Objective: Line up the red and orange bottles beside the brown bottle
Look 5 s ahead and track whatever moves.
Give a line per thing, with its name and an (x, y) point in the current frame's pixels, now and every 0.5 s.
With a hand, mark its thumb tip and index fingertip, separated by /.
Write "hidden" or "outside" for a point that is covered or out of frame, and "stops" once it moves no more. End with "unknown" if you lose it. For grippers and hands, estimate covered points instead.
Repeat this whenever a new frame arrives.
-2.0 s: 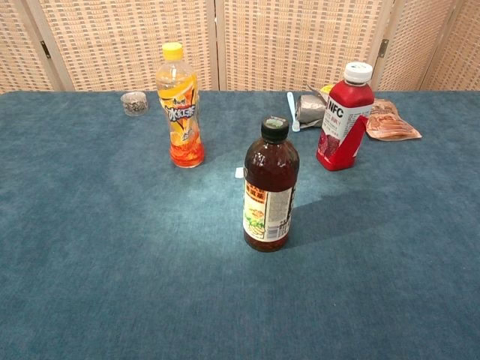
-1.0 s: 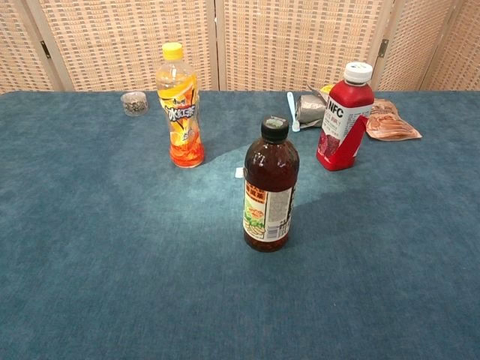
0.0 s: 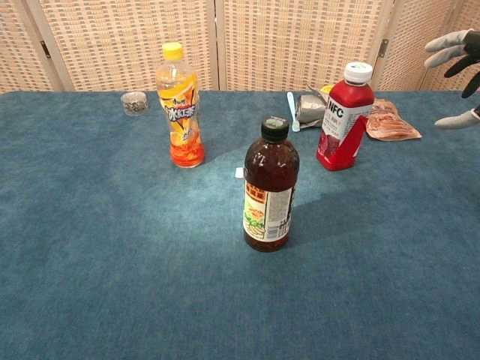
red NFC juice bottle: (345, 120) (345, 120) (345, 120) (345, 120) (345, 120) (345, 117) (357, 114) (382, 122) (398, 145) (405, 165) (407, 181)
right robot hand: (436, 124)/(426, 48) (401, 126)/(393, 59) (372, 133)/(364, 73) (350, 134)/(347, 79) (344, 136)/(345, 84) (340, 131)/(344, 86) (353, 130)/(356, 81) (381, 143)/(377, 85) (400, 168)/(387, 108) (408, 189)/(390, 131) (410, 204)/(391, 148)

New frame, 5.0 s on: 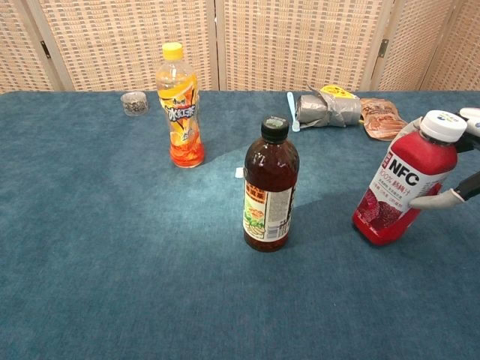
red NFC juice bottle: (407, 181) (405, 187) stops
left robot hand: outside outside outside outside outside outside (7, 110)/(2, 98) (43, 100)/(40, 91) (72, 88)/(70, 80) (105, 88)/(104, 81) (134, 97)/(131, 75)
right robot hand: (410, 204)/(391, 148) (408, 211)/(389, 151) (412, 215)/(377, 134) (441, 201)/(407, 96) (475, 184)/(439, 71) outside outside outside outside outside outside

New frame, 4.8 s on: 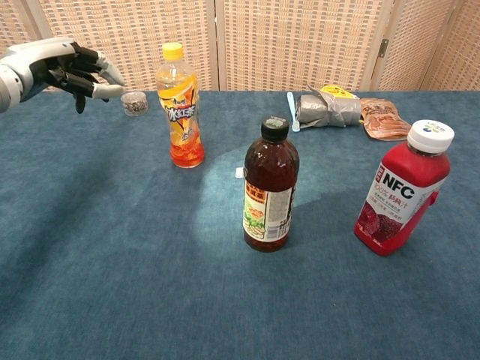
orange iced tea bottle: (180, 109) (180, 109) (180, 109) (182, 108) (182, 108) (181, 112) (177, 106) (145, 109) (112, 112) (91, 133) (101, 154)
left robot hand: (124, 91)/(122, 83) (149, 106)/(144, 64) (175, 100)/(169, 64) (187, 96)/(179, 69) (195, 93)/(186, 74) (195, 92)/(183, 74) (190, 86)/(175, 66) (155, 91)/(147, 66) (120, 96)/(118, 67) (95, 119)/(104, 92) (102, 141)/(114, 111)

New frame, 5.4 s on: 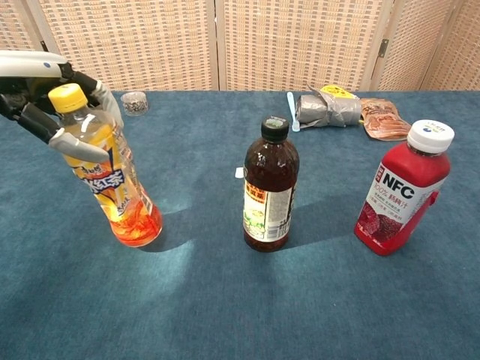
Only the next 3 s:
orange iced tea bottle: (108, 169) (122, 174) (127, 178) (134, 177) stops
left robot hand: (107, 157)/(121, 125) (123, 165)/(136, 132) (129, 172)/(142, 137) (129, 178)/(154, 111) (99, 182)/(130, 101) (28, 130)/(37, 95) outside

